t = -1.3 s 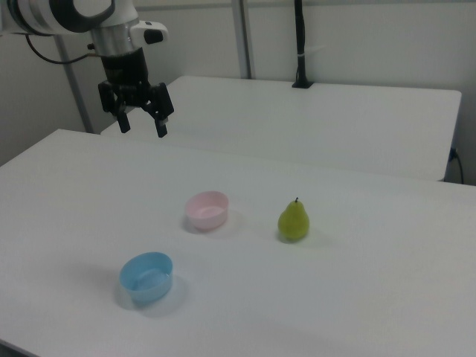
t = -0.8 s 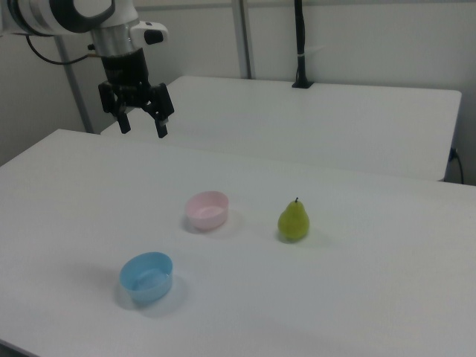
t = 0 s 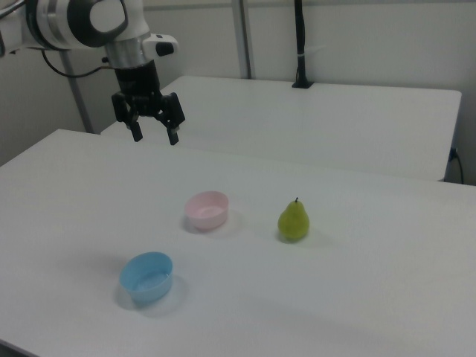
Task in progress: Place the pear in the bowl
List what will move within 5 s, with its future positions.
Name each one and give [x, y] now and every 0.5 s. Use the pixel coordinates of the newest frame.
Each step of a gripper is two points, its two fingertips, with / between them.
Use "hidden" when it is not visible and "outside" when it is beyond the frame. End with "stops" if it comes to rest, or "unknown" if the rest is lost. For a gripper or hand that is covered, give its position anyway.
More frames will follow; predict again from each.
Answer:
green pear: [294, 222] [294, 222] [294, 222] [294, 222] [294, 221] [294, 220] [292, 215] [277, 189] [254, 184] [227, 188] [209, 192]
gripper: [174, 143]/[141, 140] [218, 155]/[187, 151] [264, 179]/[233, 174] [293, 203]/[263, 197] [305, 219]/[276, 213] [306, 224]/[285, 219] [309, 218]/[288, 213] [303, 193]/[281, 190] [243, 179]/[223, 174] [218, 188]/[202, 183] [221, 196]/[204, 191]

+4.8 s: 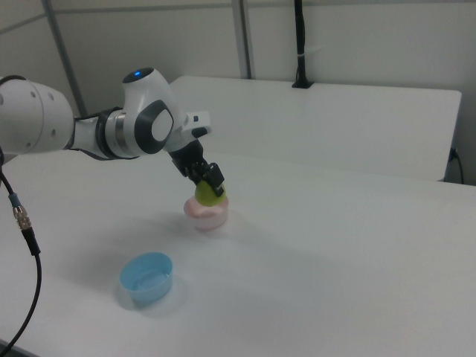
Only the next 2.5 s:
green pear: [210, 190] [207, 196] [204, 202] [202, 206] stops
gripper: [220, 194]/[203, 189] [218, 198]/[201, 193] [214, 206]/[197, 201] [215, 195]/[196, 189] [208, 173]/[186, 168] [172, 158]/[144, 156]

